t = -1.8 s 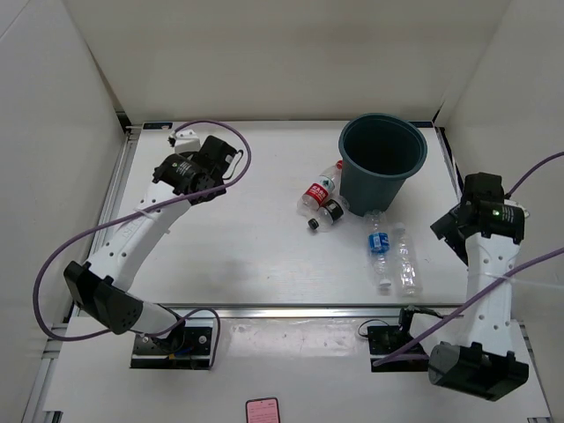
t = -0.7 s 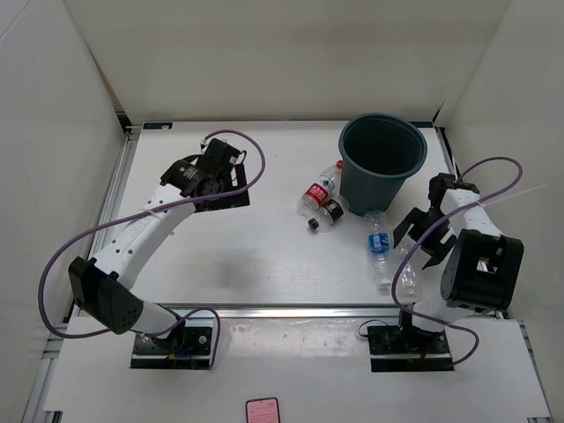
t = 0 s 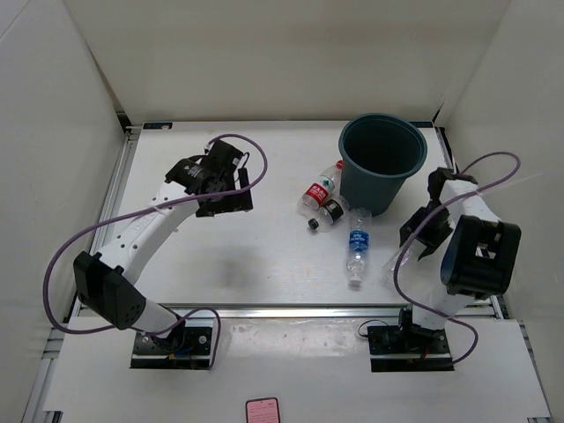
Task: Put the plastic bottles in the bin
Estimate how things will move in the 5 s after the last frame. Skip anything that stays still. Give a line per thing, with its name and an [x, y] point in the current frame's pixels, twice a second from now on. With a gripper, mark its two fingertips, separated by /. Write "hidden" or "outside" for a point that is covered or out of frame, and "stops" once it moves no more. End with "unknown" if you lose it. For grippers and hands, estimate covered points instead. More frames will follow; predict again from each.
clear unlabeled bottle: [405, 256] [452, 157] [387, 127] [378, 159] [376, 162] [375, 161] [375, 156] [375, 153] hidden [367, 150] [367, 150]
blue-label bottle: [358, 247] [358, 247] [358, 247] [358, 247] [358, 247] [358, 246] [362, 250] [391, 175] [391, 140] [382, 150] [386, 157]
robot's left gripper: [213, 213]/[246, 208] [221, 208]/[253, 203] [223, 207]/[255, 204] [218, 206]/[250, 201] [218, 208]/[249, 204] [218, 213]/[249, 208] [217, 217]/[248, 213] [219, 215]/[250, 211] [241, 203]/[271, 198] [271, 159]/[299, 153] [293, 184]/[319, 188]
robot's right gripper: [403, 246]/[419, 257] [454, 132]/[472, 149] [378, 105]/[402, 116] [397, 160]/[433, 173] [356, 242]/[385, 252] [346, 240]/[374, 248] [352, 252]/[367, 255] [375, 193]/[392, 199] [378, 106]/[403, 113] [401, 126]/[437, 143] [398, 155]/[435, 170]

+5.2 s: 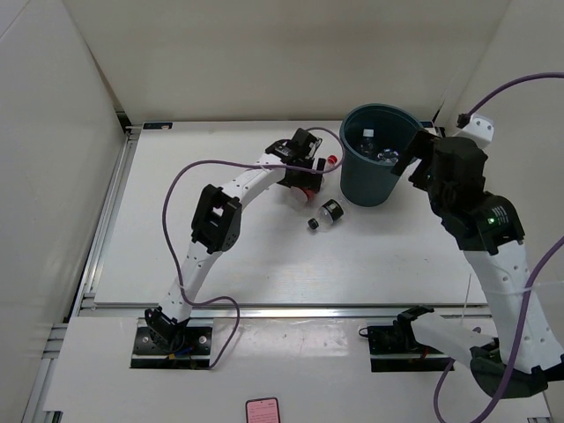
red-label bottle with red cap: [311, 182] [300, 178] [316, 91] [372, 92] [384, 138] [384, 138] [384, 138] [384, 138] [384, 138] [384, 137] [376, 131]
small black-label bottle: [329, 213] [329, 213] [329, 213] [329, 213] [329, 213] [329, 213] [329, 214] [331, 209] [361, 118] [373, 133] [380, 142]
robot's left gripper: [291, 185]/[316, 190] [290, 183]/[304, 185] [301, 99]/[318, 98] [356, 117]/[374, 118] [338, 119]/[366, 126] [309, 189]/[333, 201] [324, 206]/[346, 216] [325, 212]/[341, 218] [354, 89]/[372, 92] [358, 125]/[381, 125] [324, 120]/[351, 122]
robot's right gripper: [402, 156]/[439, 171] [406, 170]/[444, 184] [407, 179]/[444, 192] [425, 170]/[464, 185] [427, 180]/[466, 197] [419, 185]/[457, 200] [425, 183]/[465, 196] [432, 187]/[472, 202] [417, 196]/[455, 209] [426, 190]/[466, 205] [419, 185]/[459, 199]

